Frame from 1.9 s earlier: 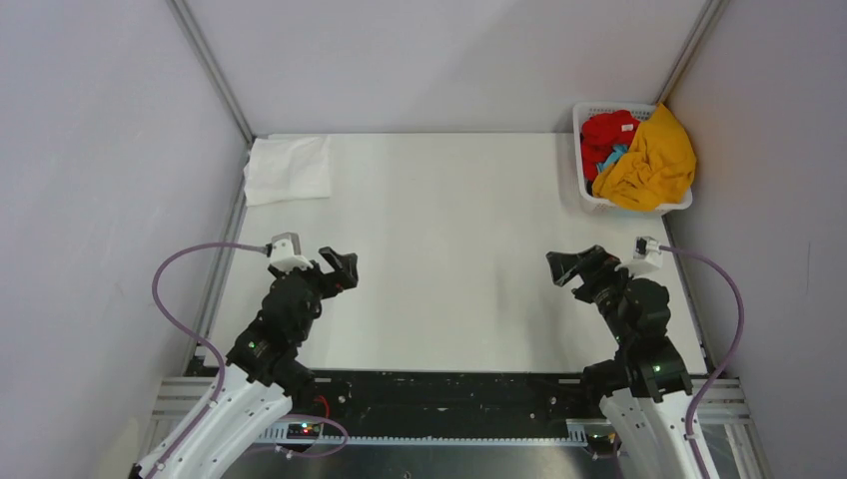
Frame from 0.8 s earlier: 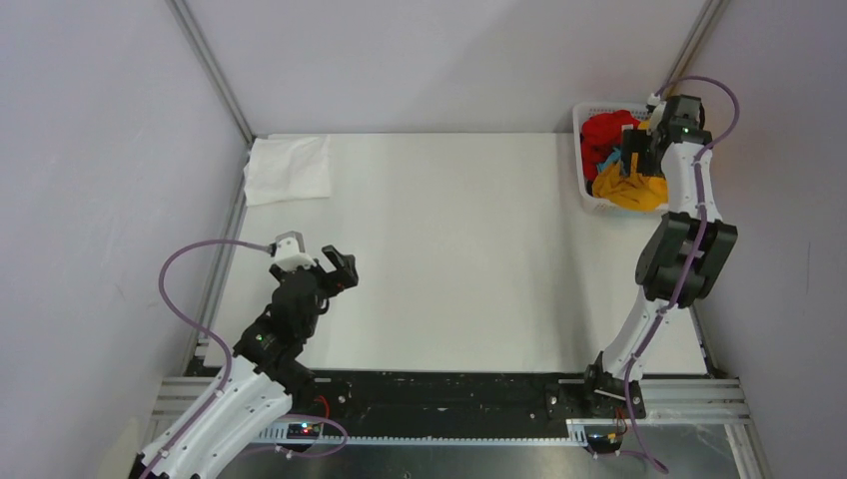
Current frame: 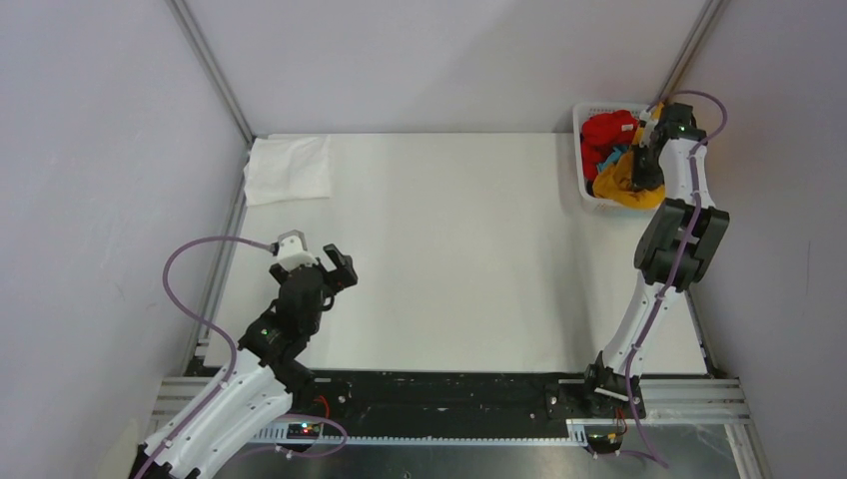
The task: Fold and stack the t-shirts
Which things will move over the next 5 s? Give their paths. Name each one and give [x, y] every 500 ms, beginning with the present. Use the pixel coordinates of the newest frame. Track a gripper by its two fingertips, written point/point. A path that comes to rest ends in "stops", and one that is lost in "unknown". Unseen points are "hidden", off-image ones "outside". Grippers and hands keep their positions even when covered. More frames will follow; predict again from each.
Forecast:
yellow-orange t-shirt: [646, 167] [639, 123] [570, 185] [500, 248] [482, 264] [482, 264] [481, 261] [479, 256] [484, 249] [455, 264] [455, 275]
robot's left gripper: [312, 269]/[348, 257] [313, 269]/[348, 257] [318, 265]/[352, 254] [323, 275]/[355, 263] [362, 303]/[396, 300] [409, 317]/[425, 319] [412, 310]/[412, 310] [403, 291]/[403, 291] [353, 219]/[353, 219] [231, 215]/[231, 215] [206, 220]/[206, 220]
robot's right gripper: [636, 191]/[636, 191] [661, 87]/[661, 87] [508, 126]/[508, 126] [511, 223]/[520, 223] [524, 227]/[564, 234] [487, 284]/[524, 283] [481, 276]/[500, 278] [513, 262]/[513, 262] [582, 194]/[582, 194] [681, 188]/[681, 188] [714, 220]/[714, 220]

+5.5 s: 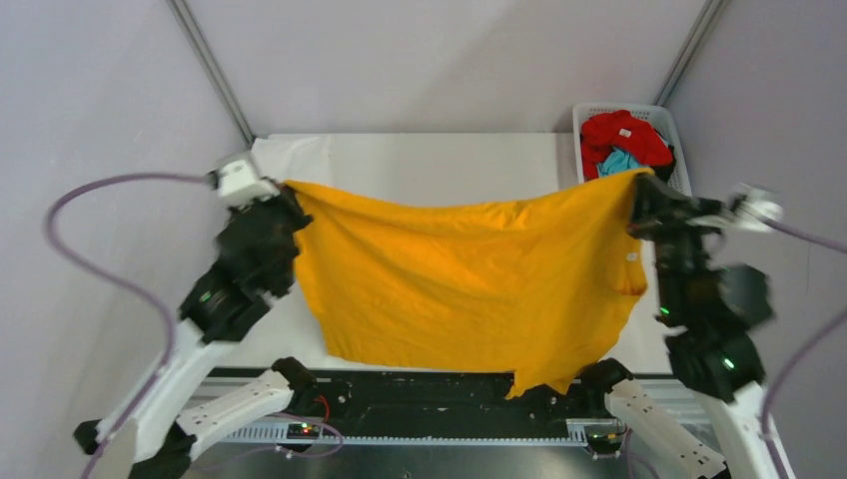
yellow-orange t-shirt: [470, 282] [459, 260] [463, 248] stops
robot's left gripper: [289, 182]/[289, 182] [332, 192]/[332, 192] [345, 163]/[351, 160] [332, 159]/[363, 146] [331, 274]/[366, 262] [325, 325]/[352, 311] [330, 314]/[344, 304] [342, 309]/[349, 305] [350, 305]/[350, 305] stops
robot's right gripper: [640, 169]/[640, 169] [582, 176]/[582, 176] [554, 150]/[555, 151] [536, 136]/[570, 143] [530, 217]/[566, 227] [527, 251]/[564, 262] [529, 251]/[566, 261] [534, 252]/[571, 263] [537, 254]/[575, 265] [539, 294]/[576, 308] [551, 328]/[578, 347]

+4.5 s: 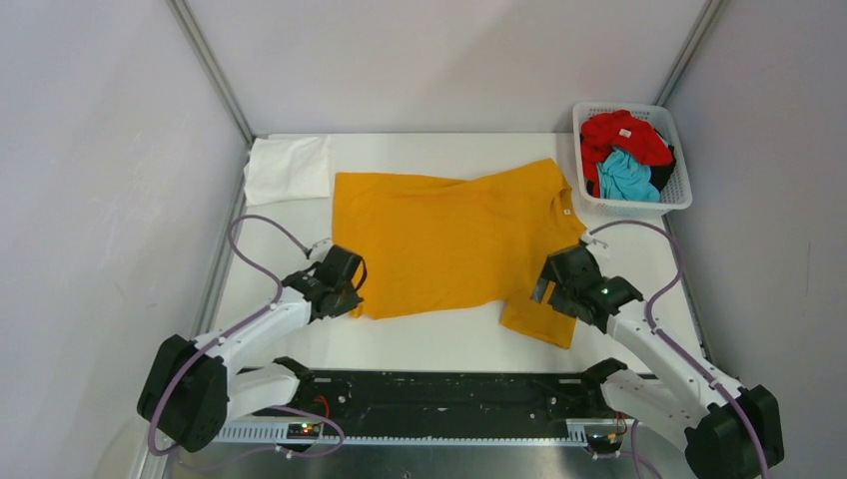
yellow-orange t-shirt: [464, 247] [464, 247] [464, 246] [462, 242] [458, 221] [463, 241] [473, 295] [446, 298] [455, 278] [457, 263] [454, 260]
robot's left gripper: [351, 303]/[351, 303] [352, 309]/[352, 309] [350, 304]/[350, 304] [348, 289]/[348, 289] [310, 199]/[310, 199] [219, 177]/[219, 177] [200, 191]/[200, 191] [296, 188]/[296, 188] [308, 192]/[308, 192] [326, 160]/[326, 160] [347, 149]/[352, 146]
robot's right gripper: [539, 295]/[576, 310] [551, 328]/[578, 347] [560, 334]/[567, 339] [559, 299]/[559, 299] [615, 195]/[615, 195] [729, 159]/[729, 159] [733, 162]/[733, 162] [618, 169]/[618, 169] [594, 167]/[594, 167] [577, 156]/[577, 156] [553, 151]/[561, 154]

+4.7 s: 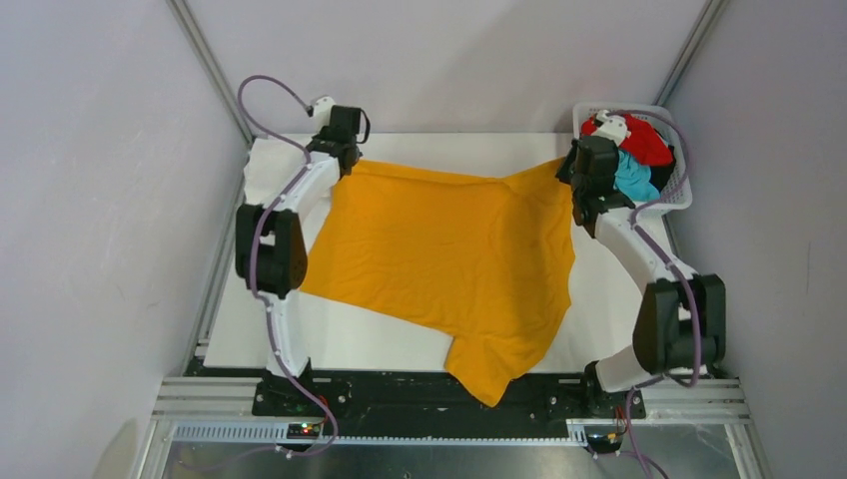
yellow-orange t-shirt: [455, 261] [454, 259] [452, 258] [451, 256] [449, 252] [447, 250] [445, 249] [445, 246] [445, 238] stops
robot's left gripper: [339, 157]/[339, 157] [341, 148]/[368, 132] [342, 168]/[372, 152] [372, 225]/[405, 215] [370, 240]/[403, 230] [369, 241]/[401, 231] [355, 228]/[388, 216] [335, 253]/[366, 238] [337, 257]/[367, 239] [310, 277]/[339, 253] [295, 313]/[315, 292]
robot's right gripper: [568, 160]/[568, 160] [538, 133]/[570, 144] [515, 169]/[543, 184] [504, 177]/[527, 197] [501, 163]/[521, 185] [488, 112]/[503, 134] [499, 163]/[527, 181] [509, 224]/[539, 239] [509, 196]/[538, 210] [502, 202]/[538, 207] [500, 258]/[537, 260]

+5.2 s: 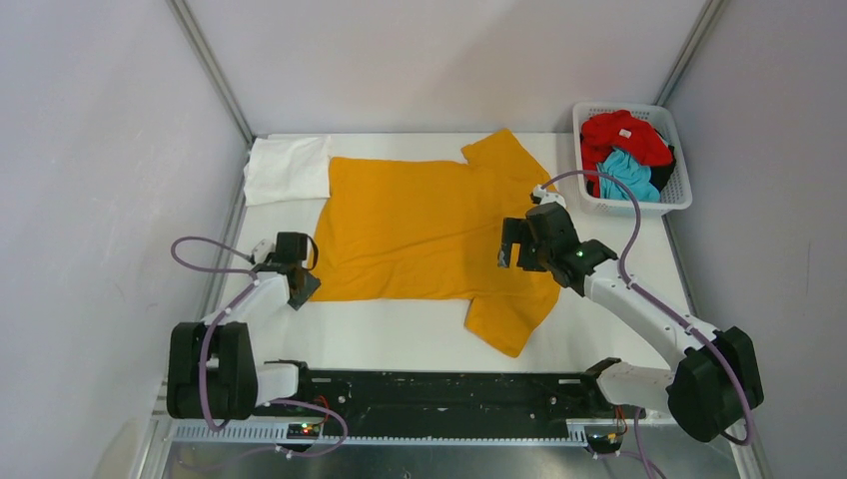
yellow-orange t-shirt: [446, 234] [446, 234] [447, 234] [447, 234] [451, 247] [453, 253] [453, 250] [453, 240] [453, 236] stops
robot's left gripper: [301, 300]/[310, 291] [310, 291]/[310, 291] [311, 294]/[311, 294] [312, 295]/[312, 295] [312, 308]/[312, 308] [312, 320]/[312, 320] [321, 286]/[321, 286] [321, 261]/[321, 261] [316, 252]/[316, 252] [314, 251]/[314, 251] [308, 259]/[324, 239]
robot's right gripper: [501, 256]/[538, 258] [501, 256]/[539, 258] [482, 334]/[510, 323] [499, 348]/[506, 345] [514, 367]/[514, 367] [523, 369]/[523, 369] [532, 315]/[532, 315] [540, 274]/[540, 274] [540, 263]/[540, 263] [544, 251]/[544, 251] [526, 229]/[546, 227]

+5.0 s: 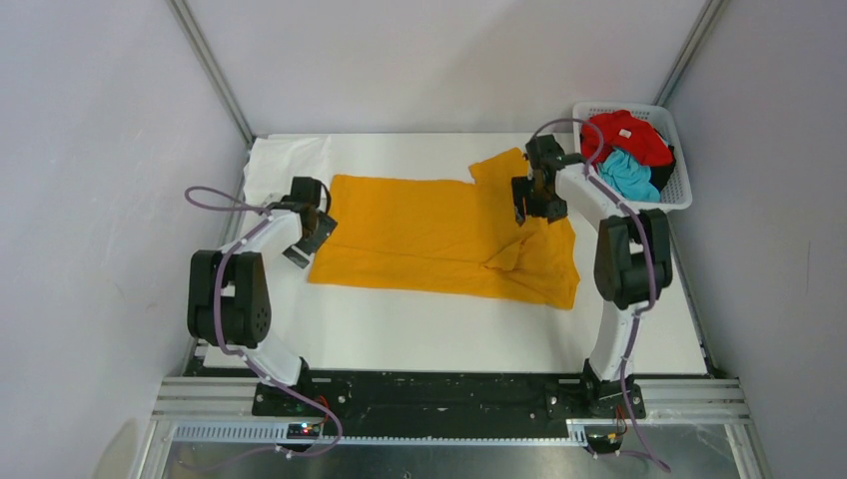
yellow-orange t-shirt: [453, 233] [453, 233] [453, 234] [454, 240] [459, 255] [464, 271] [463, 283] [461, 291] stops
robot's left gripper: [306, 260]/[326, 235] [314, 248]/[340, 223] [327, 260]/[356, 239] [331, 258]/[361, 238] [334, 272]/[363, 253] [339, 314]/[365, 290] [340, 337]/[364, 309] [319, 312]/[351, 286] [304, 239]/[332, 216] [310, 248]/[333, 228] [315, 247]/[331, 232]
robot's right gripper: [522, 223]/[548, 221] [514, 238]/[548, 246] [472, 242]/[501, 251] [480, 238]/[512, 246] [494, 276]/[525, 286] [512, 308]/[545, 318] [517, 318]/[550, 329] [519, 279]/[551, 290] [509, 176]/[544, 183] [499, 163]/[530, 171] [499, 178]/[529, 187]

